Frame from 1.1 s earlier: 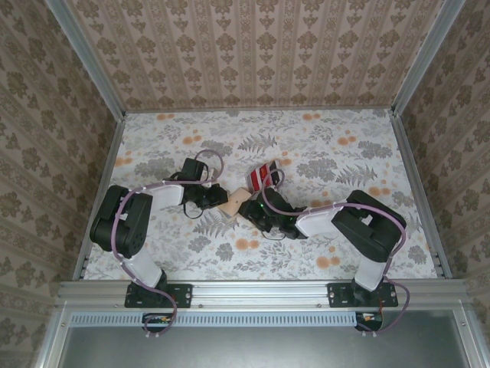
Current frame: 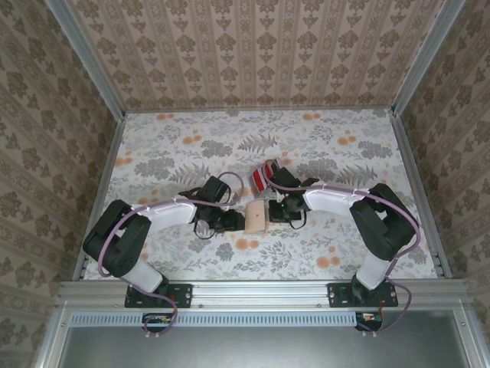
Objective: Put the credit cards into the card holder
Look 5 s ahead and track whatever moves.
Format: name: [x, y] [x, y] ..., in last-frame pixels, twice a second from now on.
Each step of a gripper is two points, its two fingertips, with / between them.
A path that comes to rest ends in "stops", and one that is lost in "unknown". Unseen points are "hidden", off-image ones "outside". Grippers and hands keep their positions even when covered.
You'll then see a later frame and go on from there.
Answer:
tan leather card holder: [256, 216] [264, 214] stops
robot's left gripper: [235, 229]/[243, 228] [230, 219]/[238, 218] [244, 209]/[251, 209] [250, 210]/[256, 210] stops
robot's right gripper: [273, 219]/[275, 219] [280, 213]/[284, 212] [281, 195]/[291, 193] [284, 213]/[294, 213] [286, 211]/[290, 211] [284, 209]/[285, 209] [271, 211]/[271, 211] stops

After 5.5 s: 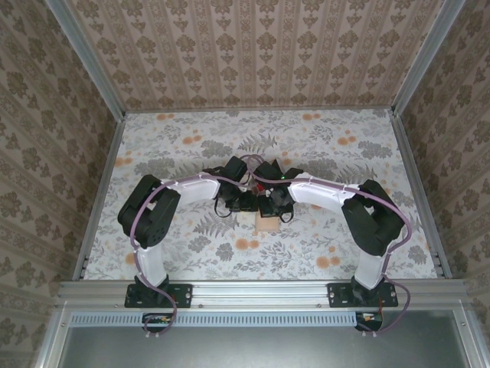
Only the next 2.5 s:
robot's left gripper: [249, 210]/[256, 210] [244, 209]/[252, 209] [219, 180]/[230, 180] [146, 184]/[172, 173] [127, 191]/[154, 182] [144, 180]/[169, 177]
robot's right gripper: [269, 214]/[269, 214] [267, 214]/[271, 213] [269, 194]/[283, 191] [328, 165]/[358, 168] [341, 168]/[369, 174] [334, 166]/[361, 169]

